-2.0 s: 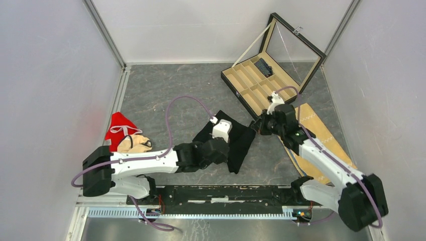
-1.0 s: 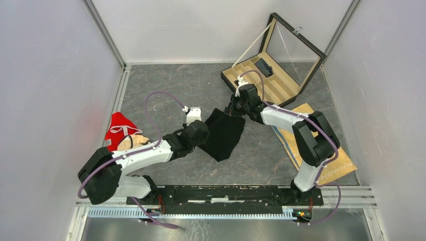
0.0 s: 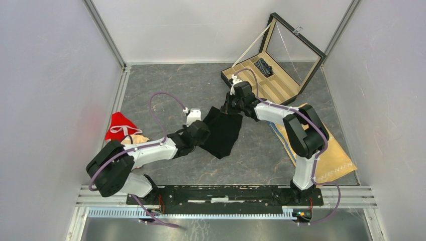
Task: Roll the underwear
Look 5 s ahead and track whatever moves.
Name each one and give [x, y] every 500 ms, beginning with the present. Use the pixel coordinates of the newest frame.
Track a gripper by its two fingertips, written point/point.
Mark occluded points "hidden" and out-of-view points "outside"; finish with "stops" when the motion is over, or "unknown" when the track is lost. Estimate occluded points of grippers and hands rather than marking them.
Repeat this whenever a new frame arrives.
robot's left gripper: [197, 135]/[197, 135] [196, 137]/[196, 137] [196, 137]/[196, 137] [184, 132]/[197, 131] [185, 135]/[198, 134] [192, 139]/[201, 138] [196, 140]/[197, 140] [206, 148]/[206, 148] stops
robot's right gripper: [222, 110]/[222, 110] [219, 109]/[219, 109] [215, 107]/[216, 107] [207, 101]/[211, 100] [230, 118]/[239, 116] [232, 119]/[242, 116] [233, 121]/[242, 118] [211, 113]/[221, 109] [198, 116]/[208, 112] [199, 117]/[207, 114] [203, 117]/[206, 115]

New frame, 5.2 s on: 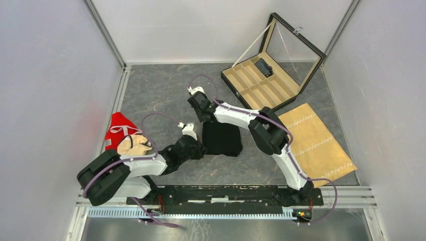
black underwear: [221, 136] [222, 138] [216, 137] [222, 135] [231, 138] [237, 142] [243, 145] [247, 147] [249, 149] [244, 144] [244, 149]
robot's left gripper: [206, 149]/[206, 149] [199, 144]/[199, 144] [190, 135]/[190, 135] [202, 144]/[202, 144] [214, 152]/[214, 152] [220, 159]/[220, 159] [225, 157]/[225, 157] [226, 156]/[226, 156] [226, 156]/[226, 156] [222, 160]/[222, 160] [221, 160]/[221, 160]
robot's right gripper: [205, 116]/[205, 116] [218, 111]/[218, 111] [219, 109]/[219, 109] [225, 111]/[225, 111] [231, 115]/[231, 115] [235, 121]/[235, 121] [247, 124]/[247, 124] [258, 136]/[258, 136] [259, 137]/[259, 137] [250, 123]/[250, 123] [253, 130]/[253, 130]

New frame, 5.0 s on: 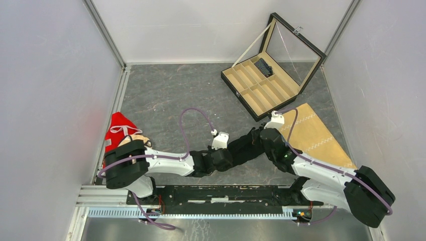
black underwear: [244, 149] [242, 148] [235, 144] [230, 141] [229, 143] [230, 147] [231, 148] [232, 148] [235, 148] [238, 150] [240, 152]
robot's left gripper: [221, 160]/[221, 160] [222, 160]/[222, 160] [217, 163]/[217, 163] [209, 161]/[209, 161] [206, 155]/[206, 155] [207, 156]/[207, 156] [213, 160]/[213, 160] [222, 166]/[222, 166] [225, 168]/[225, 168] [231, 166]/[231, 166] [232, 166]/[232, 166]
robot's right gripper: [254, 131]/[254, 131] [258, 134]/[258, 134] [232, 120]/[232, 120] [226, 118]/[226, 118] [231, 115]/[231, 115] [238, 124]/[238, 124] [239, 125]/[239, 125] [239, 125]/[239, 125] [240, 127]/[240, 127] [249, 135]/[249, 135] [254, 142]/[254, 142]

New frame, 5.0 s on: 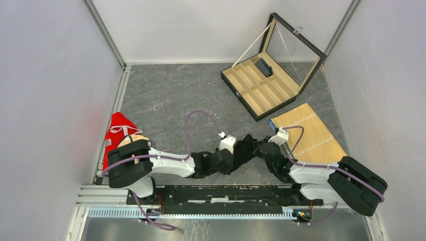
black underwear: [240, 152] [237, 150] [233, 149] [234, 149] [235, 150] [236, 152] [238, 152] [237, 153] [234, 155] [233, 156] [231, 157]
robot's left gripper: [232, 166]/[232, 166] [230, 167]/[230, 167] [225, 168]/[225, 168] [225, 168]/[225, 168] [226, 168]/[226, 168] [226, 168]/[226, 168] [227, 168]/[227, 168] [227, 167]/[227, 168] [215, 169]/[224, 172] [210, 168]/[223, 173] [224, 175]/[224, 175]
robot's right gripper: [255, 143]/[255, 143] [250, 135]/[250, 135] [245, 131]/[245, 131] [244, 128]/[244, 128] [249, 134]/[249, 134] [252, 140]/[254, 141] [257, 142]/[258, 143] [257, 142]/[261, 143] [255, 142]/[264, 143] [254, 135]/[263, 135] [231, 123]/[231, 123]

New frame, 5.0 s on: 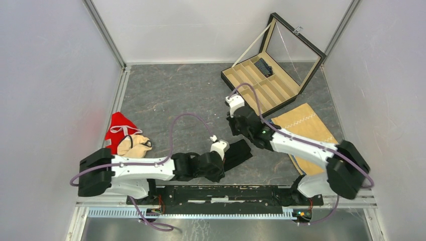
black underwear: [231, 157] [229, 156] [226, 153] [227, 148] [228, 143] [228, 142] [228, 142] [228, 142] [227, 141] [225, 142] [224, 144]
robot's left gripper: [224, 175]/[224, 175] [221, 179]/[221, 179] [214, 164]/[214, 164] [213, 140]/[213, 140] [202, 136]/[202, 136] [209, 154]/[222, 154] [215, 159]/[228, 158] [219, 158]/[221, 158] [218, 157]/[218, 157] [215, 159]/[216, 159] [213, 160]/[214, 160]
robot's right gripper: [230, 123]/[230, 123] [230, 133]/[230, 133] [240, 139]/[240, 139] [240, 150]/[240, 150] [246, 153]/[249, 152] [245, 154]/[254, 152] [243, 153]/[251, 152] [243, 154]/[250, 153] [243, 142]/[253, 137] [232, 147]/[239, 134] [237, 171]/[233, 159]

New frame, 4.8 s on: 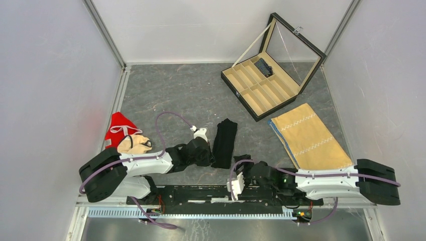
black underwear: [224, 144] [224, 144] [224, 145] [220, 148] [220, 148] [220, 148] [220, 152] stops
robot's left gripper: [213, 160]/[214, 160] [213, 160]/[214, 160] [214, 161]/[214, 162] [211, 165]/[211, 165] [210, 165]/[210, 165] [205, 162]/[211, 162] [197, 153]/[205, 152] [204, 152]/[207, 152] [208, 153]/[208, 153] [212, 155]/[212, 155] [217, 165]/[217, 165]
robot's right gripper: [235, 171]/[232, 158] [235, 168]/[230, 160] [227, 168]/[222, 160] [223, 168]/[219, 160] [221, 168]/[220, 165] [223, 166]/[223, 165] [225, 169]/[225, 169] [220, 168]/[220, 168] [221, 170]/[221, 169] [222, 167]/[222, 166] [223, 164]/[223, 164]

